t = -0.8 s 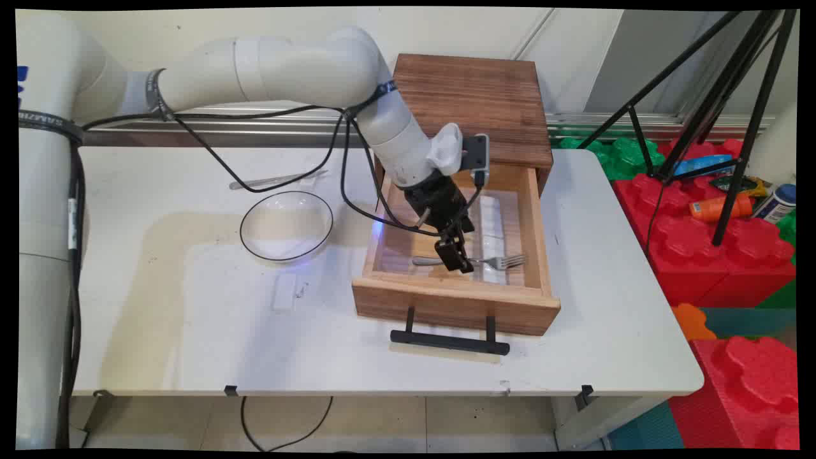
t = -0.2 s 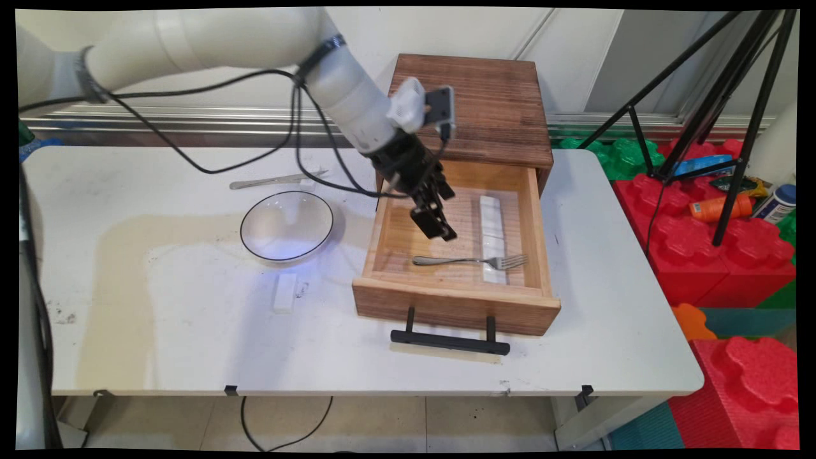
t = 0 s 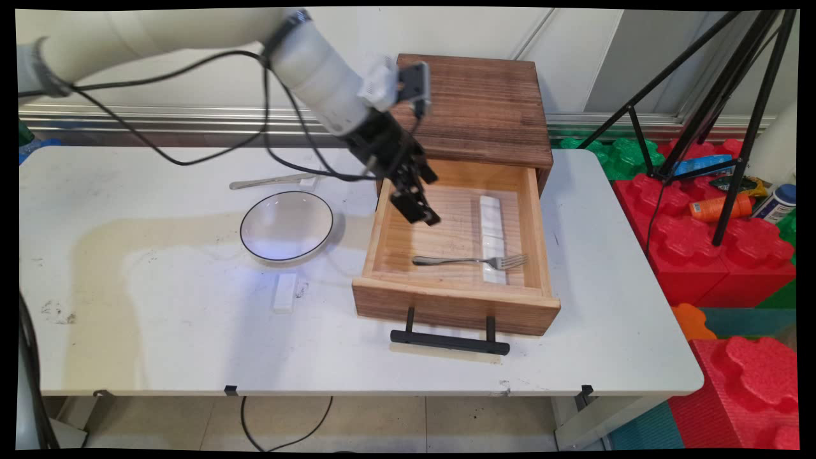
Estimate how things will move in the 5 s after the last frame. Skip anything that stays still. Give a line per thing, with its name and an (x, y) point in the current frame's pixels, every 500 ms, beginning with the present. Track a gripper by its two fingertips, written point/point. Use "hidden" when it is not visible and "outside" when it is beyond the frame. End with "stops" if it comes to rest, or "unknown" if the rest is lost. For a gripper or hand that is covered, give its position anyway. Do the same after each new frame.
black robot gripper: (435, 223)/(433, 179) (376, 199)/(377, 155) (321, 185)/(319, 143) (301, 174)/(296, 135) (284, 164)/(277, 129) (281, 171)/(275, 139) (277, 181)/(273, 149) (278, 186)/(275, 154) (283, 184)/(280, 165) (285, 183)/(284, 175) (286, 182)/(284, 176)

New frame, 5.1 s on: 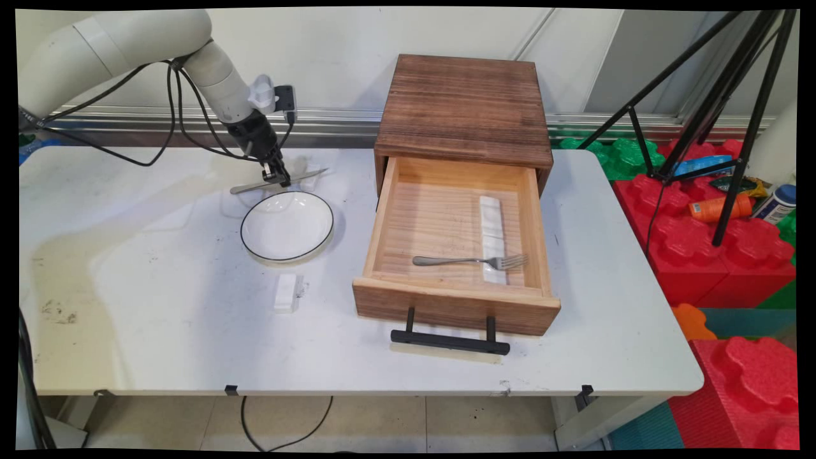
silver table knife: (279, 180) (278, 180) (270, 169) (262, 149) (283, 120) (327, 103) (381, 116) (436, 131) (467, 162) (472, 194) (469, 209)
black robot gripper: (286, 182)/(284, 176) (285, 182)/(283, 176) (278, 172)/(276, 165) (272, 151)/(269, 143) (292, 122)/(289, 115) (337, 106)/(335, 97) (391, 119)/(388, 110) (444, 135)/(442, 126) (473, 167)/(471, 158) (477, 198)/(475, 190) (473, 213)/(473, 206)

